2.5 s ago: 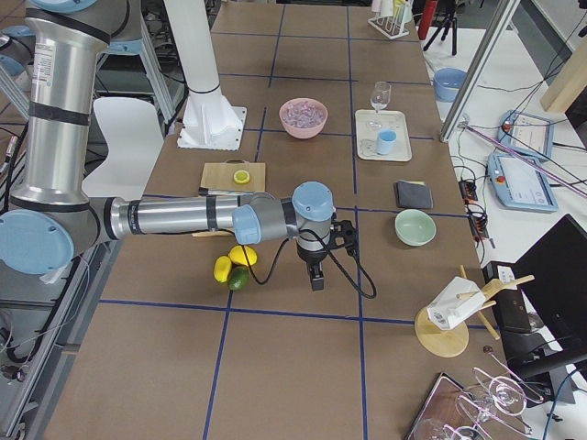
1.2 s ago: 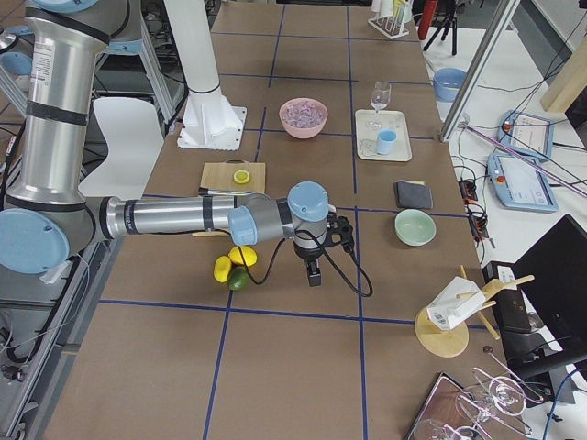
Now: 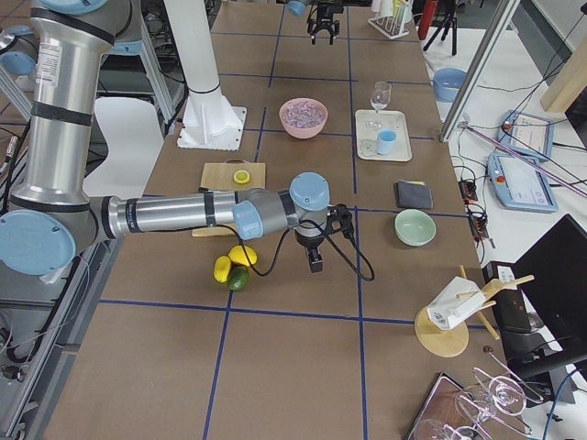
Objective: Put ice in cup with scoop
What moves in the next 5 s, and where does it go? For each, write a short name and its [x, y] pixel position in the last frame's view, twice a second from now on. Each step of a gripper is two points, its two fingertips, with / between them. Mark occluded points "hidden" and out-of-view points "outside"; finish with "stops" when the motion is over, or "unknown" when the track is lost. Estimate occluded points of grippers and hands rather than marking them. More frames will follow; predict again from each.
robot's left gripper: [330, 46]/[314, 46] [321, 82]/[302, 80] [315, 97]/[296, 96] [313, 102]/[295, 101] stops
robot's right gripper: [307, 239]/[314, 267] [307, 237]/[314, 264] [307, 218]/[312, 245] [302, 198]/[304, 224] [289, 194]/[291, 217] [281, 191]/[282, 212] [277, 192]/[277, 211] [279, 194]/[278, 212] [282, 199]/[280, 216] [280, 203]/[279, 219] [280, 208]/[280, 215]

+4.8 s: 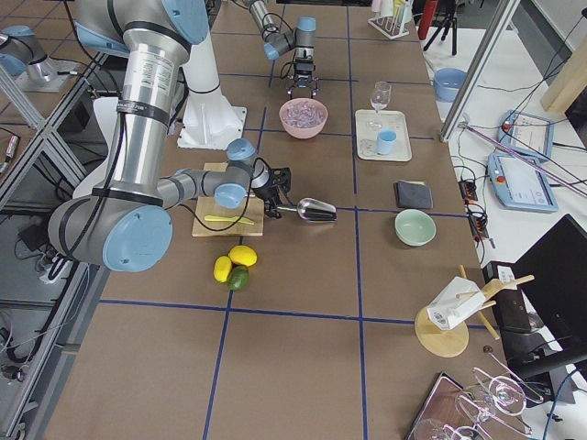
metal scoop: [312, 210] [310, 193] [309, 177] [304, 158] [300, 139] [296, 126] [291, 116] [287, 113] [285, 114] [289, 115] [293, 117]
robot's right gripper: [280, 206]/[280, 217] [279, 207]/[280, 211] [278, 187]/[280, 191] [273, 163]/[276, 167] [271, 154]/[274, 157] [276, 130]/[280, 133] [271, 117]/[275, 119] [269, 116]/[274, 118] [268, 114]/[273, 115] [273, 113]/[277, 114] [279, 113]/[283, 114]

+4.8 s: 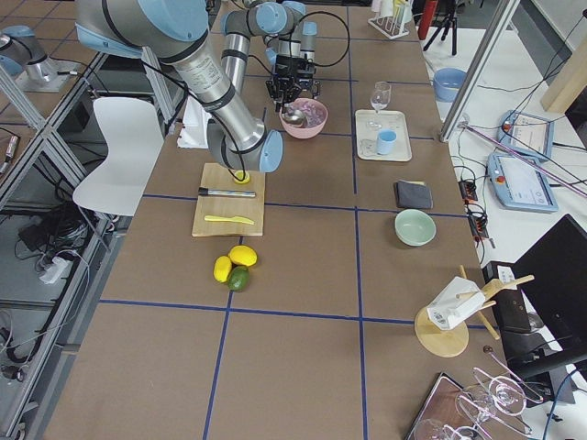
robot's right gripper: [278, 113]/[282, 114] [280, 113]/[285, 114] [281, 115]/[286, 116] [282, 123]/[287, 124] [284, 132]/[289, 133] [286, 140]/[290, 141] [285, 143]/[290, 144] [283, 149]/[288, 151] [284, 147]/[289, 149] [288, 141]/[292, 143] [288, 137]/[293, 139]

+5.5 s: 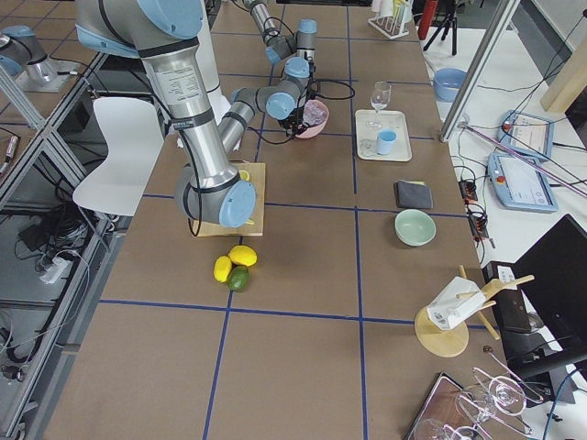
metal scoop: [302, 120] [302, 119] [302, 118] [302, 118] [303, 118] [304, 118] [305, 116] [307, 113] [312, 108] [326, 109] [341, 109]
robot's right gripper: [288, 136]/[292, 138] [288, 131]/[292, 133] [288, 130]/[292, 132] [288, 126]/[292, 129] [289, 124]/[293, 127] [285, 129]/[289, 132] [285, 127]/[289, 130] [287, 124]/[290, 127] [291, 120]/[295, 123] [301, 118]/[304, 122] [319, 119]/[322, 123]

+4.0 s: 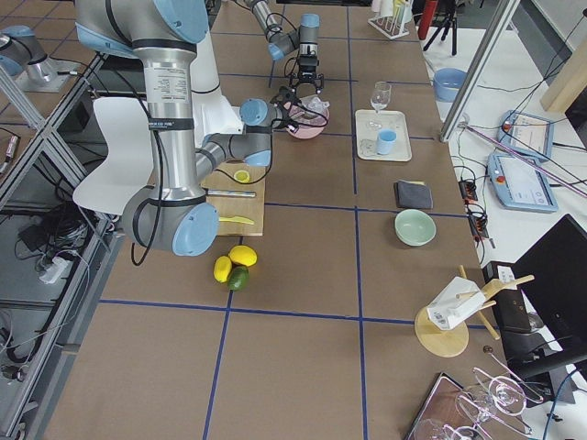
metal scoop: [312, 108] [326, 109] [341, 109] [362, 112] [364, 118] [365, 125] [365, 126] [364, 126] [363, 133] [362, 140] [362, 169]
robot's right gripper: [291, 120]/[295, 123] [301, 118]/[304, 122] [319, 119]/[322, 123] [339, 118]/[341, 122] [344, 127]/[346, 131] [345, 129]/[347, 133] [343, 127]/[345, 131] [342, 122]/[344, 125] [341, 121]/[343, 124] [337, 136]/[338, 140] [334, 168]/[335, 172]

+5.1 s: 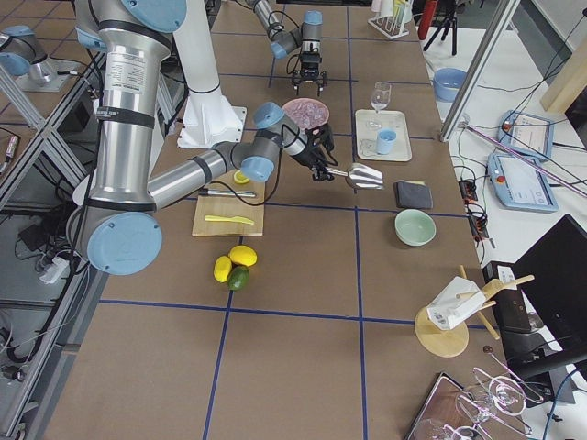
metal scoop: [361, 176] [345, 193] [332, 205] [327, 210] [322, 216] stops
robot's left gripper: [318, 98]/[299, 97] [318, 98]/[299, 97] [319, 97]/[300, 96] [319, 97]/[300, 96] [318, 97]/[299, 96] [318, 97]/[299, 96] [318, 97]/[299, 96] [323, 90]/[304, 90] [335, 70]/[316, 71] [342, 48]/[324, 52] [349, 31]/[334, 38]
robot's right gripper: [331, 175]/[332, 180] [314, 197]/[315, 202] [303, 206]/[302, 211] [296, 213]/[296, 218] [293, 216]/[293, 220] [292, 218]/[292, 223] [292, 216]/[291, 224] [288, 203]/[288, 223] [288, 198]/[289, 217] [290, 196]/[292, 215] [298, 194]/[301, 213]

